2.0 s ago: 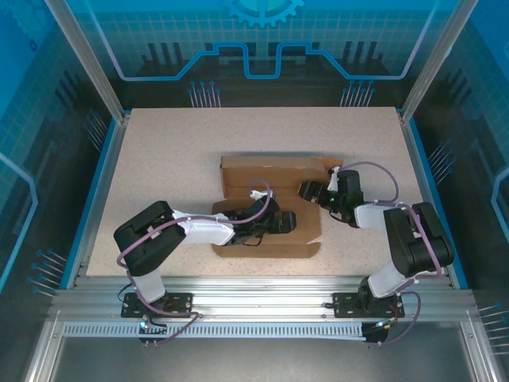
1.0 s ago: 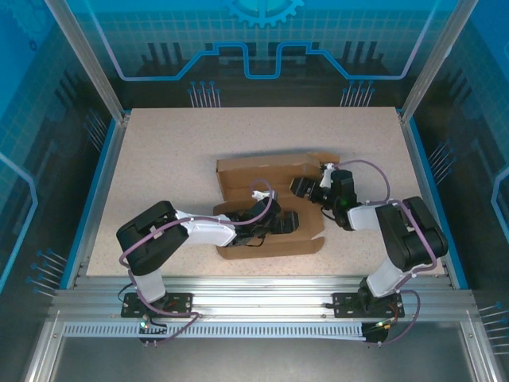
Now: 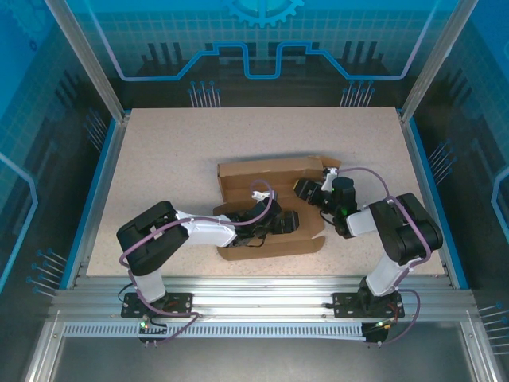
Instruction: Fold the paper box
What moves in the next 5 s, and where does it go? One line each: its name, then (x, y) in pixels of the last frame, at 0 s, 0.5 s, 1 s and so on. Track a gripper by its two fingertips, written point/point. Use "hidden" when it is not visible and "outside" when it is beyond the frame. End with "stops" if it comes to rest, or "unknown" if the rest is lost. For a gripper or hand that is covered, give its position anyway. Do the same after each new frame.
robot's right gripper: (296, 183)/(305, 187) (292, 184)/(300, 189) (291, 187)/(301, 192) (303, 192)/(315, 195) (315, 195)/(329, 197) (328, 164)/(346, 165) (326, 146)/(351, 144) (320, 157)/(343, 150) (314, 162)/(335, 154) (317, 164)/(328, 160) (318, 162)/(320, 161)

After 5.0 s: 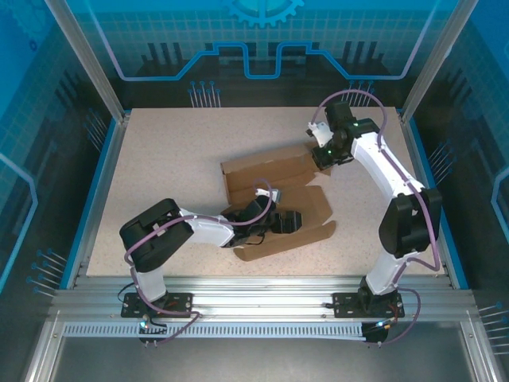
brown cardboard box: (277, 201) (277, 201) (277, 201) (277, 201) (277, 201) (277, 202) (276, 203) (276, 205) (275, 211) (274, 215) (273, 218)
robot's left gripper: (276, 218)/(298, 219) (276, 218)/(298, 219) (276, 218)/(298, 219) (276, 218)/(299, 218) (277, 218)/(299, 218) (277, 217)/(300, 218) (277, 217)/(300, 218) (276, 220)/(299, 220) (271, 203)/(294, 208) (229, 173)/(253, 170) (238, 165)/(258, 158)
robot's right gripper: (317, 162)/(319, 161) (319, 154)/(330, 149) (319, 145)/(335, 137) (318, 147)/(327, 142) (322, 155)/(324, 154) (322, 158)/(323, 158) (312, 165)/(313, 164) (313, 171)/(314, 171) (303, 172)/(304, 172) (285, 169)/(285, 168) (283, 169)/(284, 169)

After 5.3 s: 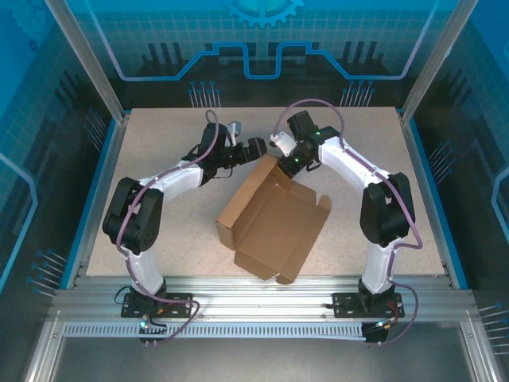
robot's left gripper: (247, 154)/(265, 147) (255, 156)/(272, 148) (256, 158)/(273, 150) (256, 159)/(275, 153) (260, 160)/(280, 156) (260, 160)/(281, 156) (261, 160)/(281, 156) (261, 160)/(282, 156) stops
robot's right gripper: (283, 169)/(283, 168) (282, 169)/(283, 169) (281, 171)/(283, 170) (281, 173)/(286, 170) (287, 180)/(297, 174) (305, 173)/(310, 171) (290, 178)/(296, 176) (282, 179)/(288, 175) (278, 177)/(284, 172) (274, 173)/(279, 170) (273, 172)/(277, 169)

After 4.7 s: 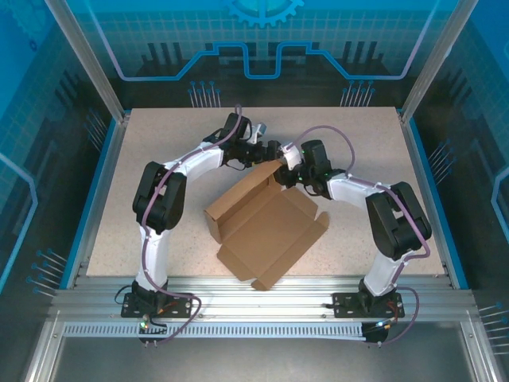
brown cardboard box: (266, 225) (264, 225) (263, 225) (261, 225) (259, 225) (259, 225) (259, 225) (259, 225) (262, 224) (265, 214) (268, 195)
robot's left gripper: (265, 161)/(283, 156) (264, 162)/(282, 157) (263, 161)/(282, 156) (261, 158)/(281, 155) (250, 150)/(271, 155) (256, 153)/(277, 164) (259, 156)/(278, 167) (261, 158)/(275, 167) (263, 159)/(274, 165) (244, 152)/(255, 152) (211, 162)/(219, 154)
robot's right gripper: (273, 172)/(277, 170) (274, 171)/(277, 169) (271, 173)/(278, 168) (273, 189)/(286, 182) (281, 207)/(300, 198) (297, 208)/(316, 204) (301, 209)/(319, 206) (301, 210)/(319, 206) (301, 210)/(319, 206) (307, 205)/(327, 204) (319, 194)/(338, 196)

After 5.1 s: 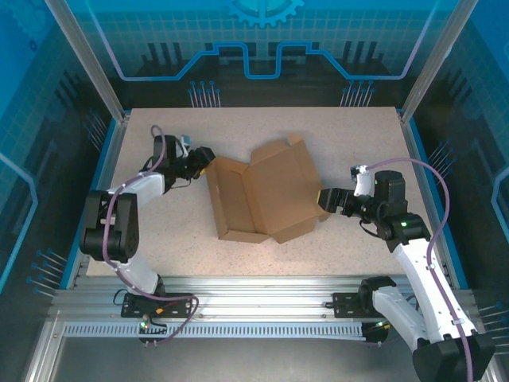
brown cardboard box: (268, 192) (268, 189) (267, 187) (267, 186) (266, 186) (260, 182) (251, 185) (249, 191) (253, 189) (256, 188) (258, 190)
robot's left gripper: (208, 164)/(215, 156) (205, 166)/(211, 157) (204, 166)/(209, 158) (203, 169)/(209, 161) (202, 172)/(209, 161) (191, 152)/(207, 146) (202, 146)/(220, 148) (208, 150)/(222, 153) (217, 153)/(226, 156) stops
robot's right gripper: (319, 194)/(338, 196) (319, 200)/(332, 203) (317, 205)/(330, 209) (308, 209)/(317, 212) (306, 209)/(308, 209) (306, 186)/(307, 186) (296, 186)/(297, 185) (294, 188)/(296, 188) (295, 183)/(299, 182) (296, 185)/(306, 183) (303, 191)/(313, 190)

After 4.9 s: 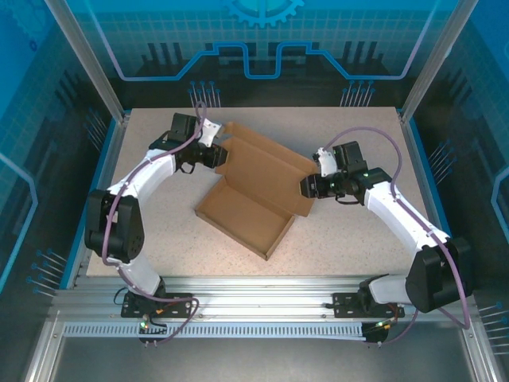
brown cardboard box: (257, 189) (260, 191) (266, 190) (272, 188) (275, 189) (273, 199) (270, 206) (268, 209) stops
robot's left gripper: (220, 153)/(226, 156) (226, 157)/(232, 159) (232, 163)/(238, 165) (229, 168)/(236, 170) (232, 175)/(239, 176) (228, 190)/(236, 192) (227, 198)/(234, 199) (224, 203)/(232, 204) (217, 206)/(231, 208) (209, 216)/(225, 218) (212, 191)/(227, 191)
robot's right gripper: (302, 188)/(311, 187) (309, 194)/(316, 194) (314, 186)/(318, 187) (314, 169)/(316, 170) (315, 171)/(317, 172) (312, 184)/(316, 184) (313, 194)/(316, 194) (310, 199)/(314, 199) (309, 201)/(313, 201) (307, 203)/(311, 203) (305, 212)/(311, 212)

